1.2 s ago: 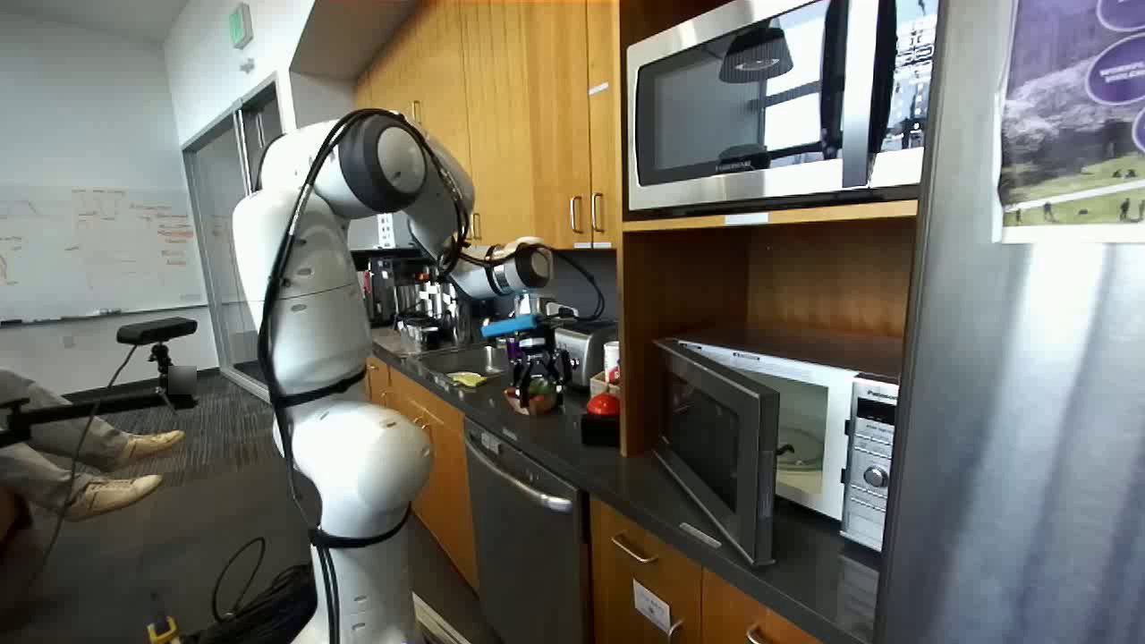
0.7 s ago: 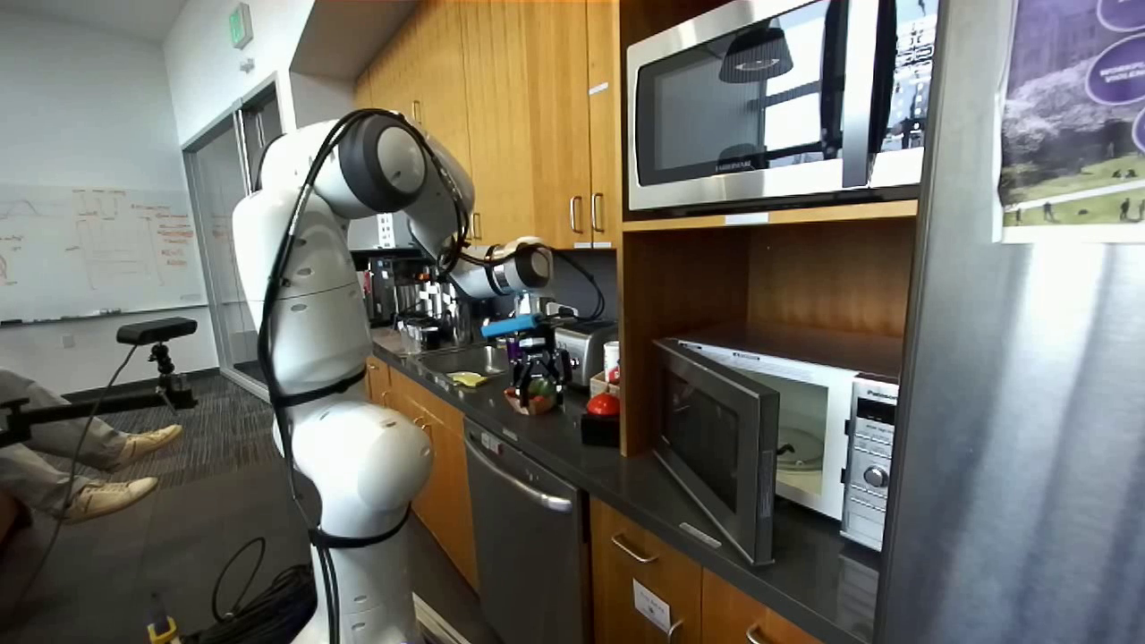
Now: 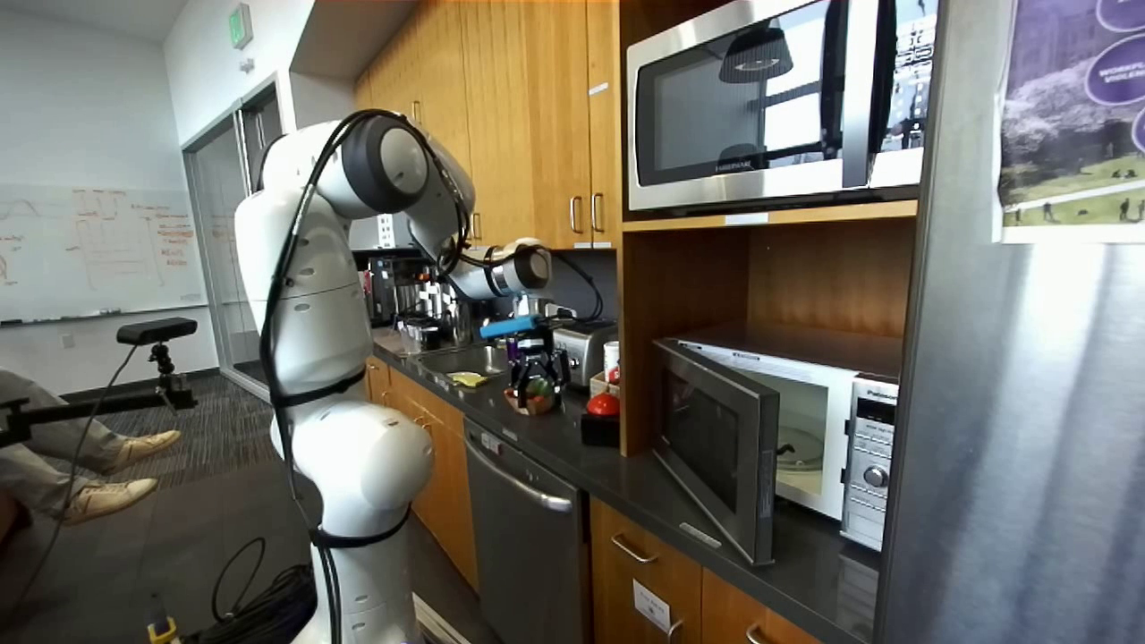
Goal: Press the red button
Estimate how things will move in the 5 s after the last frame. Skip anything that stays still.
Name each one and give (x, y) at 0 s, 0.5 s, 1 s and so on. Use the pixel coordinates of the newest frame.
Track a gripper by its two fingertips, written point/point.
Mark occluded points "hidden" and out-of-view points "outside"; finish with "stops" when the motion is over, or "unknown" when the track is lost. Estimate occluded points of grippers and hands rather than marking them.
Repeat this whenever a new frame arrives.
gripper: (557, 407)/(525, 409) (553, 404)/(520, 406) (555, 402)/(521, 405) (564, 395)/(530, 399) (574, 389)/(540, 395) (589, 386)/(556, 393) (597, 385)/(569, 391) (596, 390)/(586, 393) (599, 390)/(598, 391) stops

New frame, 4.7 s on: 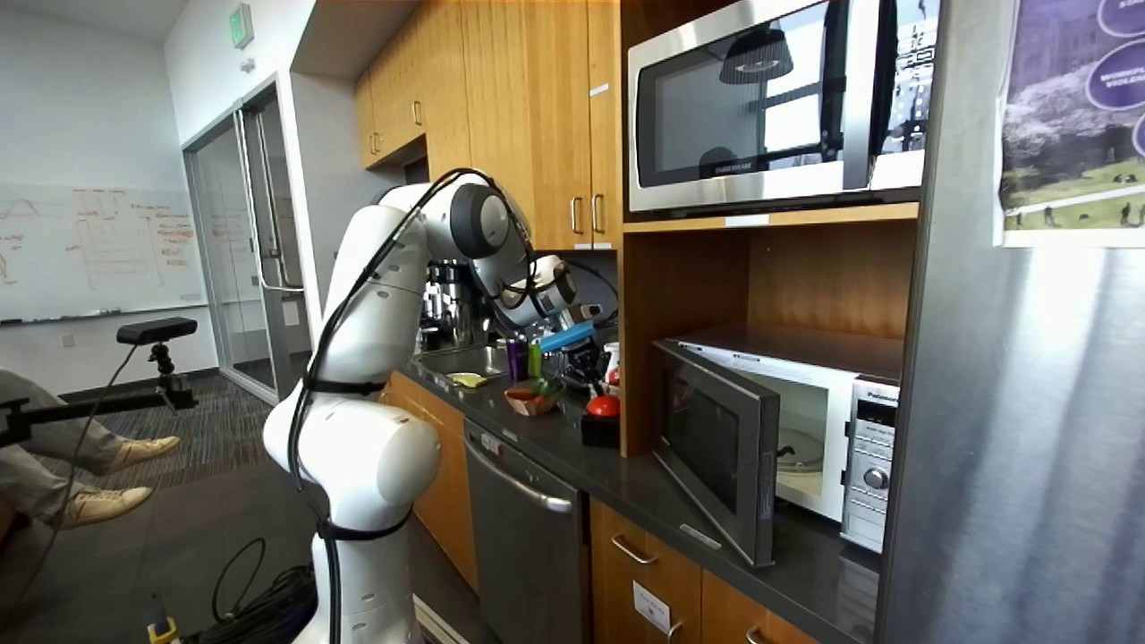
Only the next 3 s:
gripper: (602, 394)/(602, 394) (603, 394)/(602, 394) (593, 380)/(593, 380) (573, 376)/(573, 376) (553, 389)/(553, 390) (552, 405)/(552, 405) (561, 412)/(561, 412)

